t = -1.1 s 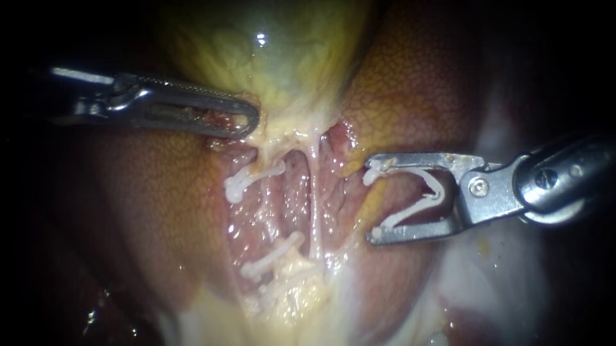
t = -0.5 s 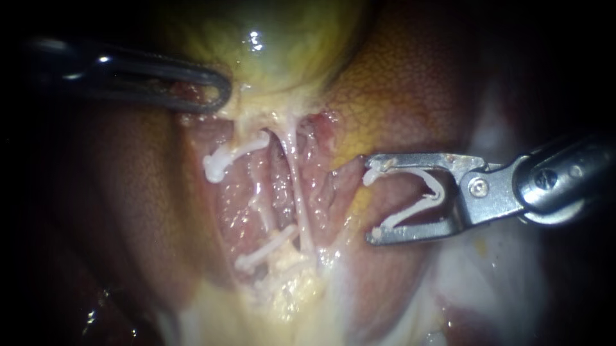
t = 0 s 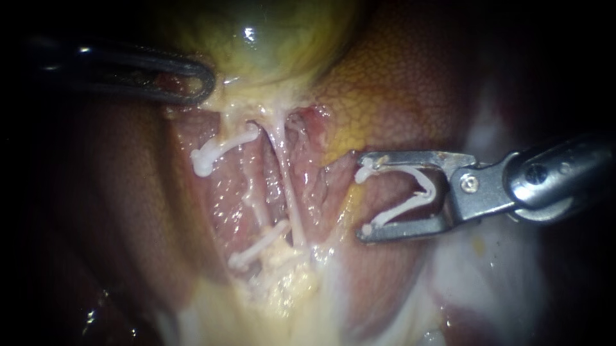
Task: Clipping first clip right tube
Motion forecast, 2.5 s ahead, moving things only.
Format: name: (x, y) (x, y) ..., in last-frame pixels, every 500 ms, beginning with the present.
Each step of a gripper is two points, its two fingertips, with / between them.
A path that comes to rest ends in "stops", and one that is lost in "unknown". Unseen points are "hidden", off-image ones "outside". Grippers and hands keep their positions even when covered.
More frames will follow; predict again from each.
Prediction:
white surgical clip: (399, 196) (359, 203) (322, 212) (307, 234) (302, 260) (296, 259)
right gripper: (357, 160)/(358, 235) (322, 173)/(318, 240) (288, 187)/(283, 249) (268, 209)/(272, 271) (260, 235)/(272, 298) (254, 253)/(259, 288)

